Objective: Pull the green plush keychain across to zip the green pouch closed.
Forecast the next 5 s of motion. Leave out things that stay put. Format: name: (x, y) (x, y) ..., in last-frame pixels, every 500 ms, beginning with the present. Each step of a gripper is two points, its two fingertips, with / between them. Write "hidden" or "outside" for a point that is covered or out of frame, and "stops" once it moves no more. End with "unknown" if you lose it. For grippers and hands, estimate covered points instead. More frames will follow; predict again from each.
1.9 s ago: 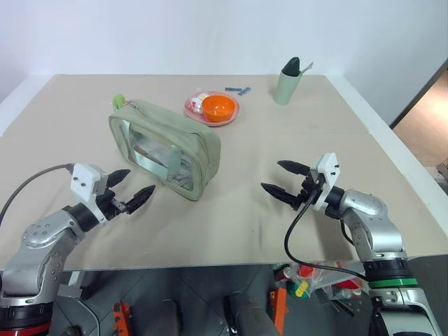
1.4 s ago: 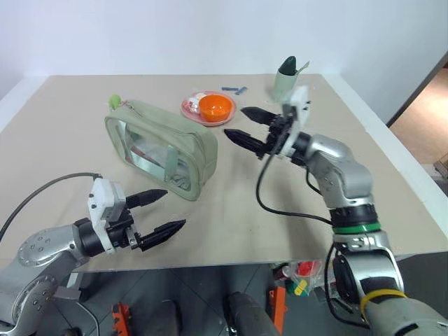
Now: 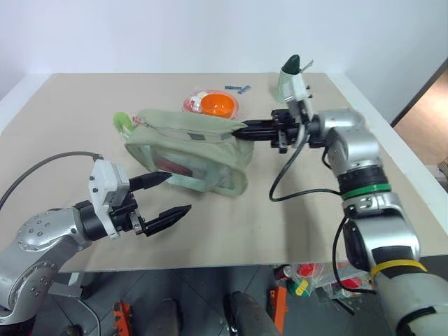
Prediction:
green pouch with clear window: (192, 151) (214, 150) (214, 150) (214, 150) (212, 152) (208, 158) (210, 167) (211, 170) stops
green plush keychain: (124, 125) (157, 129) (157, 129) (157, 129) (154, 131) (145, 142) (146, 156) (145, 163) (144, 164) (144, 165) (145, 158)
left gripper: (172, 174)/(192, 206) (172, 173)/(191, 203) (178, 169)/(195, 201) (185, 167)/(198, 199) (182, 171)/(197, 203) (182, 173)/(196, 204) (181, 172)/(194, 202) (165, 166)/(181, 191) (140, 162)/(161, 183) (130, 163)/(149, 177) (142, 161)/(144, 164)
right gripper: (235, 127)/(232, 133) (260, 109)/(254, 124) (282, 108)/(267, 137) (267, 129)/(249, 155) (256, 143)/(246, 154) (252, 150)/(247, 155) (255, 157)/(252, 162) (256, 161)/(252, 166) stops

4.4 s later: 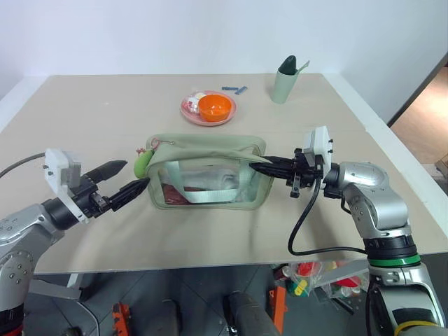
green pouch with clear window: (209, 171) (209, 171) (211, 171) (212, 172) (213, 172) (212, 172) (209, 172) (208, 171) (208, 170) (215, 171) (225, 170)
green plush keychain: (143, 165) (144, 165) (148, 132) (182, 140) (193, 140) (192, 140) (187, 141) (184, 140) (183, 139) (191, 139) (200, 138)
left gripper: (127, 162)/(150, 178) (141, 168)/(144, 171) (143, 134)/(146, 136) (188, 147)/(191, 150) (200, 147)/(203, 150) (196, 141)/(202, 161) (177, 148)/(187, 179) (146, 150)/(166, 176) (153, 159)/(160, 166) (165, 160)/(168, 163) (174, 159)/(176, 162)
right gripper: (253, 160)/(249, 165) (254, 162)/(250, 167) (255, 162)/(251, 167) (255, 162)/(251, 167) (255, 162)/(251, 167) (255, 162)/(250, 167) (253, 162)/(249, 167) (251, 160)/(247, 166) (250, 159)/(246, 165) (229, 133)/(224, 165) (199, 120)/(193, 161)

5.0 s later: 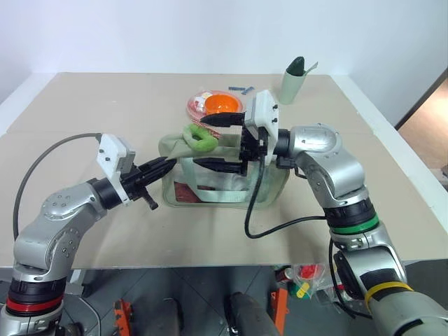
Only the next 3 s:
green pouch with clear window: (225, 170) (225, 170) (225, 159) (224, 145) stops
green plush keychain: (200, 138) (200, 136) (227, 106) (290, 81) (295, 152) (285, 160) (277, 167)
left gripper: (174, 159)/(176, 162) (175, 158)/(177, 161) (176, 147)/(179, 150) (178, 136)/(180, 139) (178, 138)/(181, 141) (171, 133)/(186, 145) (166, 132)/(189, 149)
right gripper: (199, 120)/(193, 161) (199, 131)/(195, 148) (226, 103)/(223, 110) (287, 76)/(283, 81) (293, 149)/(290, 153) (303, 125)/(288, 138) (313, 108)/(289, 129)

